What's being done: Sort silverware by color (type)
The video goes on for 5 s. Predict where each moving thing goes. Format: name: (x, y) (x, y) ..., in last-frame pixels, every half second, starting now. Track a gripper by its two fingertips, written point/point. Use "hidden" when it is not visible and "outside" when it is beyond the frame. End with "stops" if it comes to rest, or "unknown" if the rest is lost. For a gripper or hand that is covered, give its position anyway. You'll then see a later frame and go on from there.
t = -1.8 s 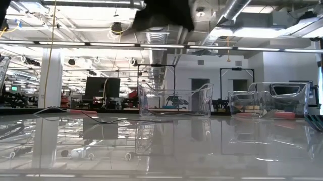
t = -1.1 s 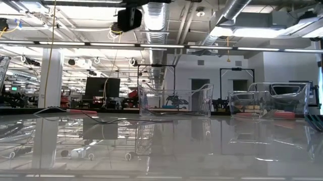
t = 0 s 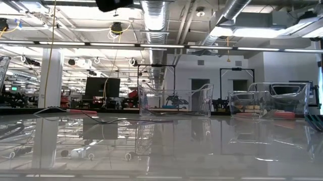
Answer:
black fork: hidden hidden hidden hidden hidden hidden hidden (174, 53) (172, 103) (172, 113) (172, 113)
robot's left gripper: outside outside outside outside outside outside outside outside (112, 17)/(113, 5) (128, 76)/(134, 70) (126, 122)/(129, 126)
robot's right gripper: outside outside outside outside outside outside outside (196, 33)/(196, 33) (193, 62)/(195, 63) (212, 57)/(214, 63) (231, 17)/(232, 28)

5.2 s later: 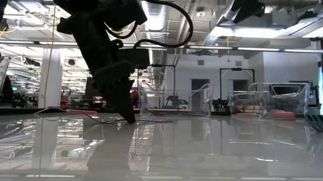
iridescent purple utensil: (126, 120) (134, 57) hidden hidden hidden hidden hidden hidden hidden hidden hidden
iridescent teal fork: (317, 123) (317, 123) (317, 123) (317, 123) (317, 123) (317, 123) (292, 85) (267, 46) (242, 8) (211, 6) (180, 4)
robot's left gripper: (126, 125)/(127, 128) (138, 63)/(138, 63) outside outside outside outside outside outside outside outside outside
robot's right gripper: (233, 11)/(235, 23) (230, 18)/(233, 26) (206, 27)/(209, 32) (270, 22)/(257, 38) outside outside outside (286, 54)/(285, 55) outside outside outside

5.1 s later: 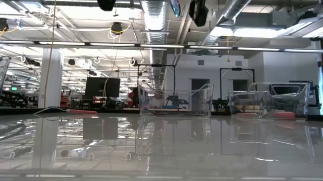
iridescent teal fork: (174, 4) (172, 9) (170, 13) (169, 20) (168, 31) (144, 31) hidden hidden hidden hidden hidden
robot's left gripper: outside outside (159, 2)/outside (163, 15)/(170, 9) (168, 14)/(169, 14) outside outside outside (32, 3)/outside (71, 74)/(73, 73) (56, 99)/(58, 100)
robot's right gripper: outside (164, 4)/(164, 5) (168, 19)/(169, 20) (171, 22)/(172, 23) (171, 22)/(172, 24) outside/(179, 2) outside/(182, 12) (173, 1)/(177, 23) outside/(178, 20) outside/(181, 11) outside

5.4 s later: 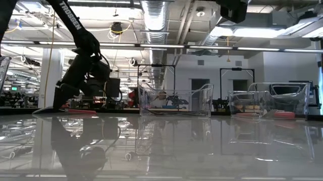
pink-handled utensil: (66, 111) (69, 101) (100, 51) hidden hidden hidden hidden hidden (225, 30) (252, 59) (260, 84)
robot's left gripper: (50, 105)/(50, 107) (48, 103)/(48, 103) (93, 67)/(93, 67) (142, 1)/(142, 1) outside outside (157, 2)/(157, 2) outside (138, 30)/(140, 21) (134, 37)/(137, 29) (134, 37)/(137, 29)
robot's right gripper: outside outside outside outside outside outside/(171, 1) outside/(163, 1) outside (229, 23)/(229, 23) (277, 50)/(277, 50) (281, 61)/(281, 61)

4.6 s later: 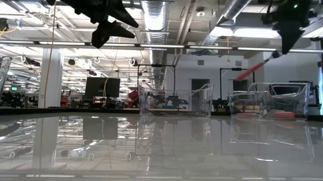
pink-handled utensil: (259, 66) (260, 88) (260, 110) stops
robot's left gripper: (134, 37)/(137, 29) (134, 37)/(137, 29) (134, 38)/(137, 30) (133, 39)/(136, 30) (124, 9)/outside (113, 9)/(112, 4) (95, 1)/(95, 1) (93, 26)/(93, 26) (87, 33)/(87, 33) (86, 42)/(86, 42) (85, 55)/(85, 55)
robot's right gripper: (285, 53)/(285, 53) (284, 66)/(284, 66) (277, 78)/(282, 77) (270, 61)/(282, 61) (255, 28)/(261, 41) (228, 18)/(229, 31) (246, 20)/(246, 21) (246, 48)/(246, 48) (248, 52)/(248, 52) (254, 64)/(254, 64) (256, 73)/(256, 74)

